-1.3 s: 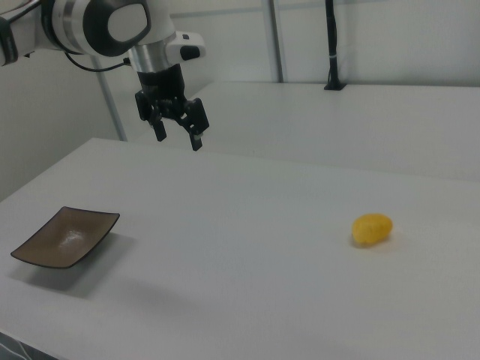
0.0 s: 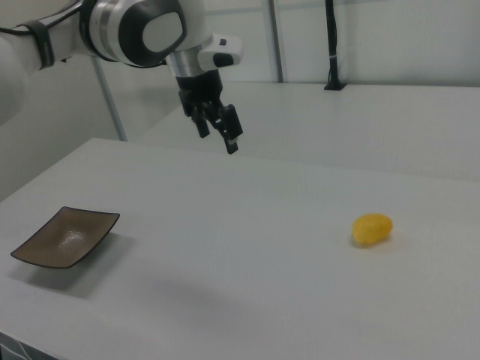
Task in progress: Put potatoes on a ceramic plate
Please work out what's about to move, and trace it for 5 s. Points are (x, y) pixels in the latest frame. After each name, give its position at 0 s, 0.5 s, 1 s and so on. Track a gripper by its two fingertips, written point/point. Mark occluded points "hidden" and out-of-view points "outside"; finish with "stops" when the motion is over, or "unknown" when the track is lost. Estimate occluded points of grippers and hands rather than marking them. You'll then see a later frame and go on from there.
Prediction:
yellow potato: (372, 229) (372, 229) (372, 229) (372, 229) (372, 229) (373, 229) (375, 232) (337, 199) (290, 157) (231, 139) (158, 150)
gripper: (235, 151)/(209, 137) (290, 150)/(275, 128) (346, 183)/(334, 158) (373, 225)/(360, 199) (379, 239)/(365, 214) (382, 242)/(367, 219) (382, 239)/(372, 224) (381, 216)/(371, 201) (322, 161)/(312, 146) (237, 140)/(221, 130) (166, 149)/(143, 145)

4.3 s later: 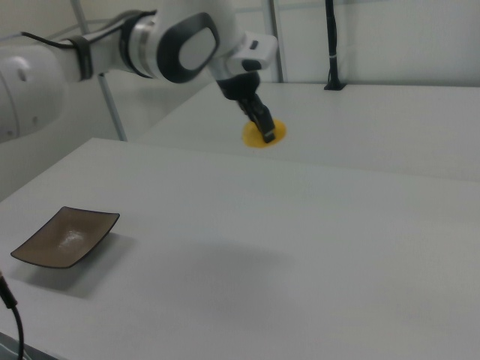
yellow potato: (264, 133) (191, 145) (117, 157) (63, 174) (61, 207) (63, 220) (64, 233) (65, 245) stops
gripper: (272, 141)/(261, 128) (194, 149)/(172, 143) (126, 154)/(103, 150) (69, 175)/(49, 172) (71, 210)/(54, 205) (77, 241)/(60, 237) (82, 235)/(58, 227) (104, 187)/(83, 177) (132, 149)/(113, 138) (179, 155)/(152, 145) (196, 152)/(164, 145)

